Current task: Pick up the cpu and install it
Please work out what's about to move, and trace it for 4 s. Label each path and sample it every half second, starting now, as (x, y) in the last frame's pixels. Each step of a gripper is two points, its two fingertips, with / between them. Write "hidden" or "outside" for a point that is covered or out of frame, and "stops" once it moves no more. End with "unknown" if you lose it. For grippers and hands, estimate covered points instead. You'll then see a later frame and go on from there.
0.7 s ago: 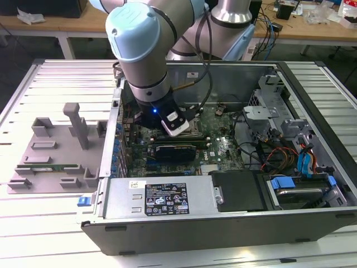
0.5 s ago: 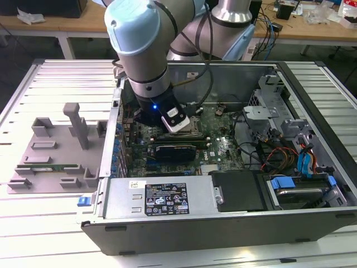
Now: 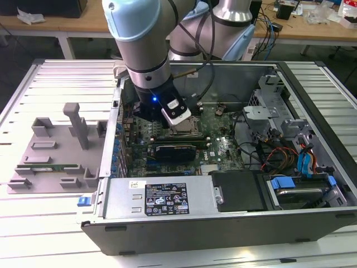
gripper: (167, 127)/(167, 127) (172, 127)/(172, 127) (184, 128)/(183, 128) (184, 129)/(183, 129) (179, 132)/(179, 132) (180, 131)/(179, 131) (182, 128)/(182, 128) (184, 123)/(184, 123) (185, 122)/(185, 122)

